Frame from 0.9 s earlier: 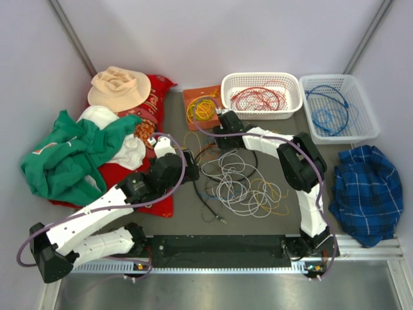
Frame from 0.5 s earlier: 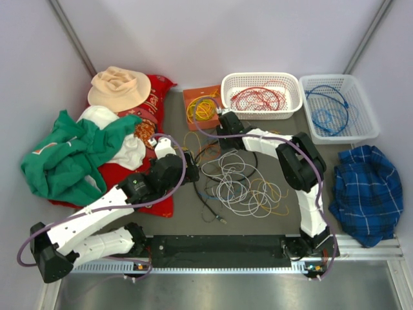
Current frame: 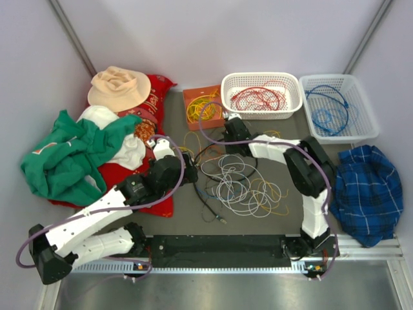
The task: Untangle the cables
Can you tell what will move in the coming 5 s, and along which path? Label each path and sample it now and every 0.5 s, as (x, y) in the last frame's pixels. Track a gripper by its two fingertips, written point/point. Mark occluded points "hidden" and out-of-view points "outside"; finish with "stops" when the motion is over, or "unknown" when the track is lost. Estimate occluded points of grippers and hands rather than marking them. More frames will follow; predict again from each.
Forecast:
thin blue cable: (218, 176) (224, 168) (234, 162) (240, 159) (243, 157) (228, 142) (225, 141) (227, 147) (227, 147) (238, 134) (275, 99)
thick black cable: (223, 177) (230, 176) (236, 177) (239, 178) stops
coiled white cable: (240, 185) (246, 182) (247, 185) stops
thin yellow cable: (189, 150) (188, 150) (186, 153) (185, 155) (185, 156) stops
thin yellow cable: (270, 138) (274, 145) stops
thin orange cable: (209, 153) (215, 154) stops
thin dark grey cable: (218, 174) (223, 172) (225, 171) stops
robot's left gripper: (174, 174)/(196, 170) (175, 161)/(197, 158) (197, 137)/(219, 142) (218, 148)/(235, 160) (232, 143)/(232, 143) (223, 94)/(223, 94) (238, 93)/(238, 93) (246, 110)/(246, 110) (244, 112)/(244, 112) (228, 112)/(245, 117) (173, 128)/(198, 124)
robot's right gripper: (228, 149)/(228, 149) (245, 127)/(245, 127) (262, 134)/(262, 134) (262, 138)/(262, 138) (266, 141)/(266, 141) (273, 148)/(288, 143) (255, 139)/(270, 131) (235, 127)/(248, 118) (232, 125)/(238, 119) (235, 123)/(235, 123) (292, 70)/(292, 70)

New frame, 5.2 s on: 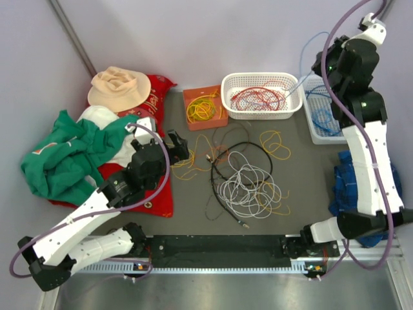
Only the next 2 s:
thin blue cable: (299, 76) (328, 83) (331, 113) (332, 117) (332, 117)
robot's left gripper: (162, 145)/(185, 140) (167, 163)/(188, 157) (168, 169)/(190, 163) (170, 169)/(192, 164) (176, 166)/(198, 162)
robot's right gripper: (320, 54)/(320, 54) (352, 53)/(352, 53) (352, 68)/(360, 76) (294, 49)/(311, 65) (236, 142)/(259, 141)

